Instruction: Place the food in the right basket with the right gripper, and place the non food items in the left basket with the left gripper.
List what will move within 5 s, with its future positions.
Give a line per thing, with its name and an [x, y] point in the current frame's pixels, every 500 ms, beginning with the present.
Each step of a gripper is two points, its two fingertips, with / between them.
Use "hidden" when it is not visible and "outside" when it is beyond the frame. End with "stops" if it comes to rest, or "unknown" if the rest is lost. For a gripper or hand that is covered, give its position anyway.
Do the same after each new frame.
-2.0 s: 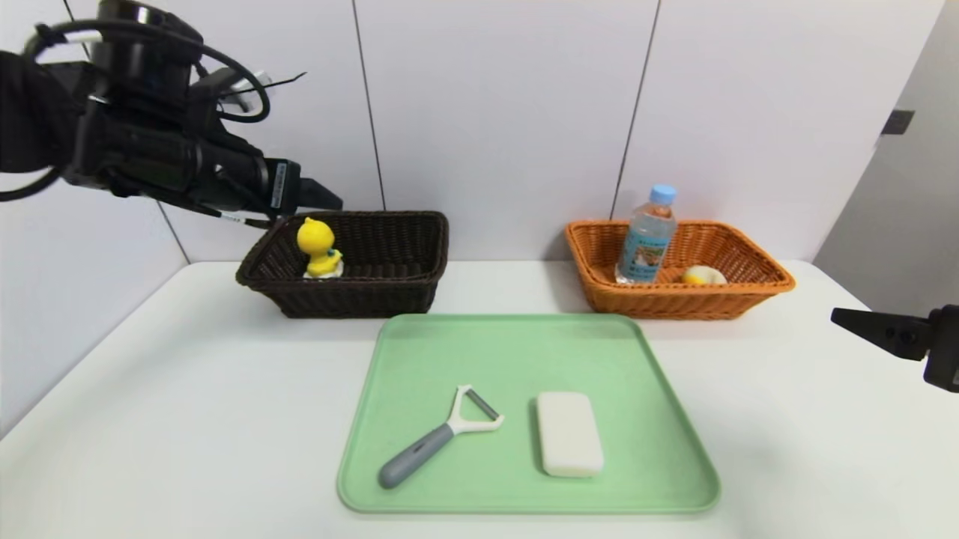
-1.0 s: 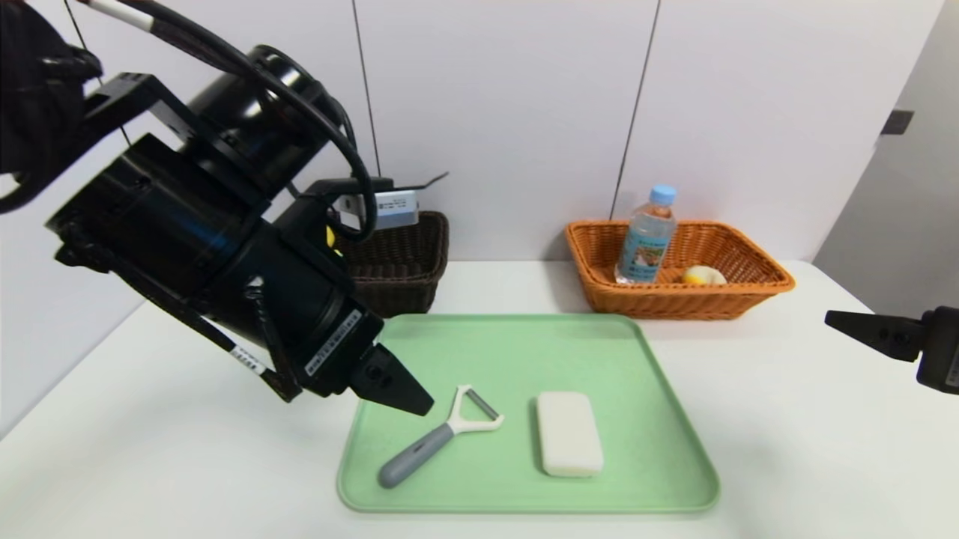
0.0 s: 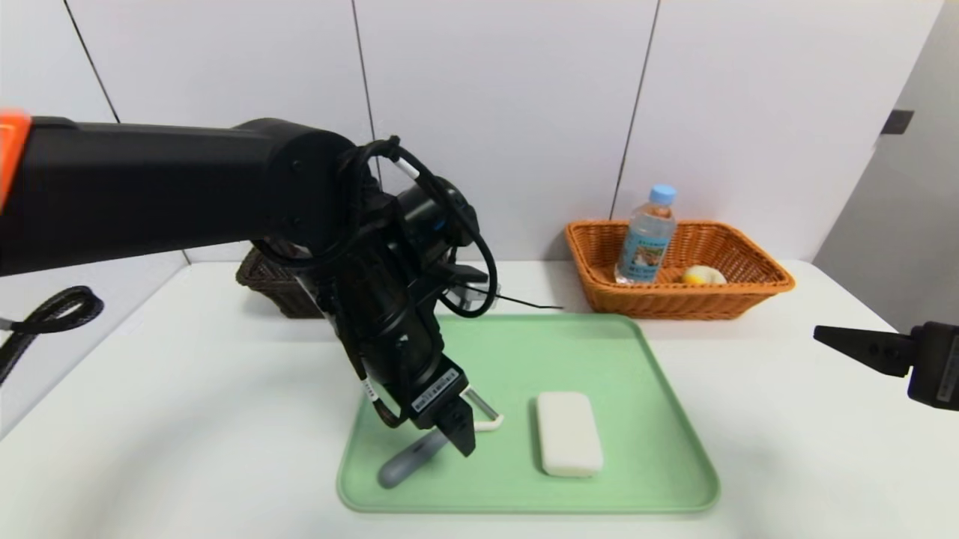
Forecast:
peeler with grey handle: [439, 436] [439, 436] [439, 436] [439, 436] [439, 436] [439, 436] [439, 436] [439, 435] [435, 430] [436, 426] [462, 362]
robot's left gripper: [413, 385]/[469, 443] [412, 404]/[466, 461] [411, 407]/[462, 465] [408, 414]/[459, 472] [410, 416]/[460, 473] [408, 418]/[458, 474] [399, 414]/[448, 473] [401, 416]/[447, 472] [418, 433]/[434, 451] [425, 435]/[431, 442] [458, 375]/[466, 381]

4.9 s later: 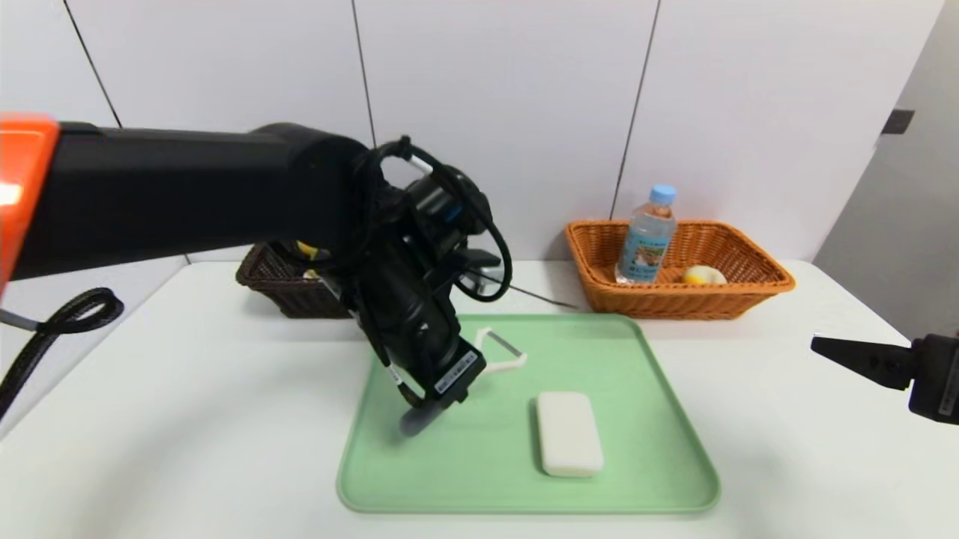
peeler with grey handle: [462, 380] [463, 251] [396, 201] [377, 219] [379, 235] [375, 249] [379, 259] [387, 265] hidden hidden hidden
robot's left gripper: [454, 388]/[461, 395] [457, 256]/[467, 259] [392, 205]/[401, 206] [372, 219]/[380, 219] [375, 238]/[382, 238] [373, 258]/[380, 259] [360, 264]/[384, 265] [357, 238]/[404, 237] [404, 273]/[482, 270] [468, 336]/[558, 330] [501, 373]/[594, 374]
robot's right gripper: [817, 347]/[910, 363] [818, 350]/[911, 365] [818, 346]/[912, 362] [816, 334]/[909, 350] [805, 321]/[895, 338] [795, 325]/[885, 341] [787, 328]/[877, 344] [785, 335]/[875, 351] [786, 342]/[876, 358] [786, 350]/[877, 365] [787, 362]/[877, 380]

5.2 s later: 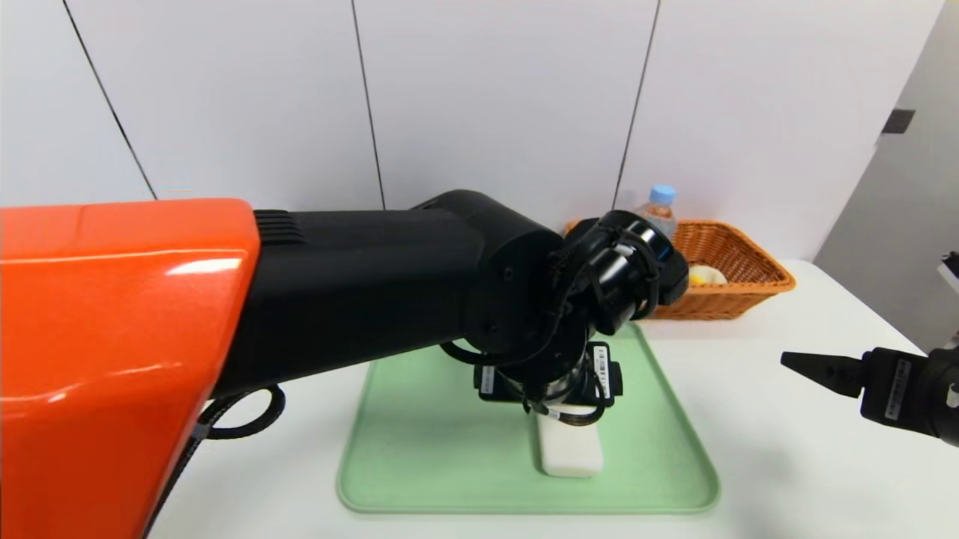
white soap bar: [569, 434] [569, 434] [569, 434] [569, 434] [569, 434] [568, 434] [565, 433] [558, 416] [519, 358] [410, 246] [371, 231]
robot's left gripper: [505, 381]/[595, 385] [515, 391]/[601, 403] [521, 399]/[607, 415] [521, 403]/[606, 420] [518, 405]/[601, 423] [520, 405]/[601, 424] [540, 409]/[586, 420] [541, 400]/[588, 410] [511, 337]/[559, 343] [403, 228]/[446, 228] [359, 210]/[396, 207]

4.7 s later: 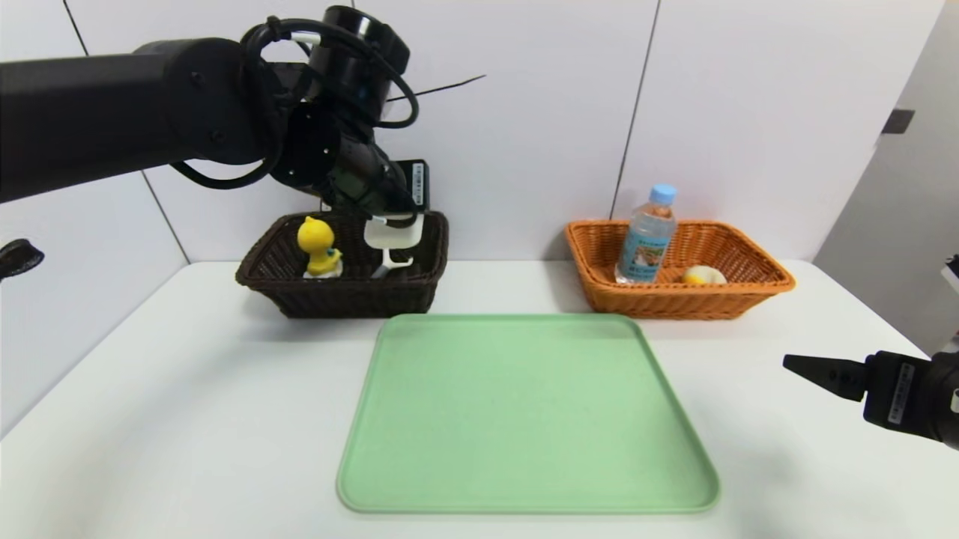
white soap bar: [394, 226] [361, 234] [361, 249] [358, 257] [355, 265] stops
robot's left gripper: [383, 207]/[425, 205] [349, 217]/[384, 214] [349, 233]/[381, 230] [352, 242]/[383, 240] [348, 245]/[387, 242] [338, 220]/[390, 216] [253, 177]/[335, 178] [41, 295]/[156, 320] outside outside outside
robot's right gripper: [790, 364]/[881, 383] [790, 366]/[881, 385] [788, 369]/[879, 387] [788, 369]/[879, 387] [791, 370]/[883, 388] [793, 366]/[886, 385] [794, 349]/[885, 356] [775, 355]/[845, 315] [842, 393]/[924, 353] [949, 494]/outside outside

